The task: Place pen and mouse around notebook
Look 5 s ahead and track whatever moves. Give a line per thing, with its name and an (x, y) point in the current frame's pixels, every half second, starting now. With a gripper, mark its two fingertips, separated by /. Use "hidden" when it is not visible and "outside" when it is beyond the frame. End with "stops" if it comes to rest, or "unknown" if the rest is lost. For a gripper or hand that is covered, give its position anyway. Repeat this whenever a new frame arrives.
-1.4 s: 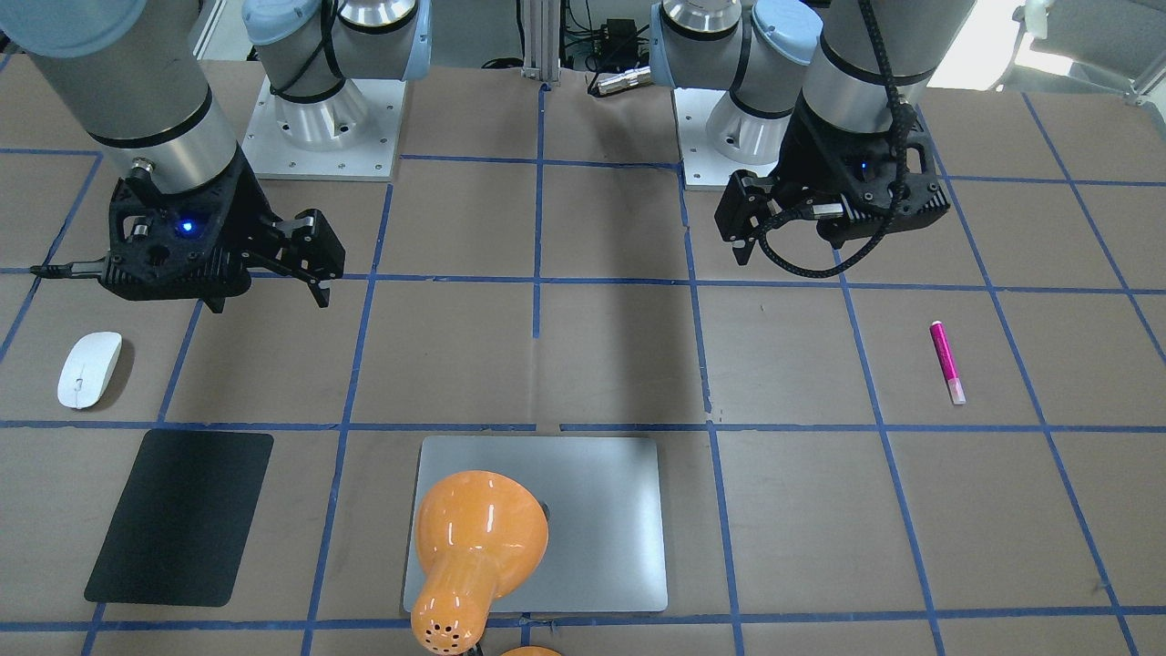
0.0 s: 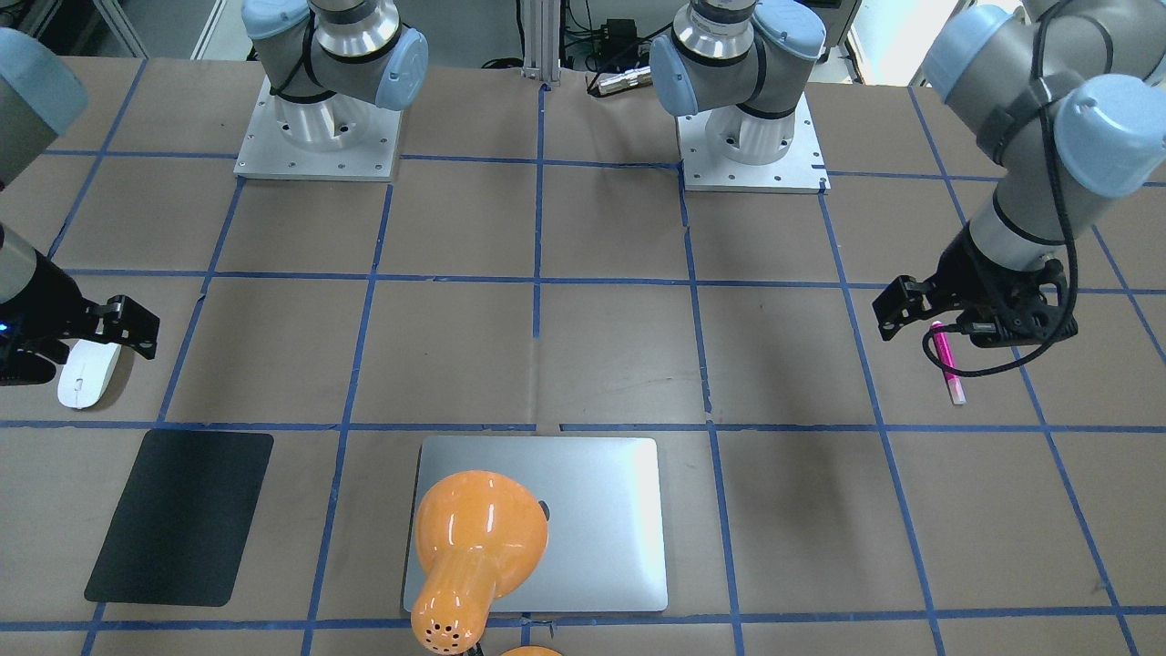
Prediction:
white computer mouse: (89, 370) (89, 370) (83, 381) (75, 394) (92, 427) (139, 488) (161, 502) (173, 502) stops
pink pen: (947, 363) (947, 363) (950, 363) (953, 364) (928, 364) (866, 361) (754, 353) (636, 345) (564, 348) (553, 355) (542, 362)
robot's left gripper: (966, 336)/(897, 339) (979, 344)/(920, 341) (972, 357)/(918, 354) (953, 365)/(935, 364) (946, 359)/(935, 360) (883, 360)/(872, 364) (766, 360)/(758, 368) (627, 340)/(622, 350) (570, 344)/(567, 354) (542, 360)/(540, 372) (551, 341)/(534, 383)
robot's right gripper: (124, 354)/(47, 358) (120, 345)/(53, 350) (126, 355)/(63, 359) (112, 363)/(68, 364) (116, 410)/(67, 409) (181, 474)/(133, 470) (204, 488)/(158, 484) (206, 491)/(134, 487) (168, 445)/(76, 444) (212, 382)/(107, 382) (234, 379)/(130, 379)

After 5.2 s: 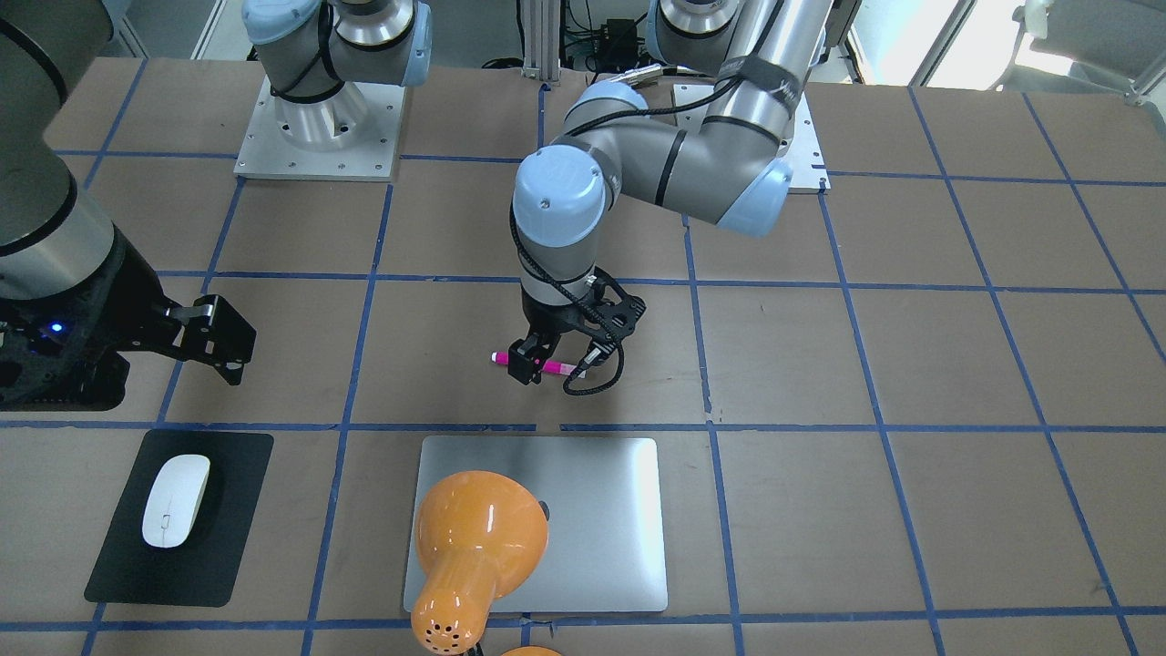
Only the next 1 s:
robot's left gripper: (580, 328)/(537, 373) (734, 282)/(657, 299) (831, 221)/(749, 229)

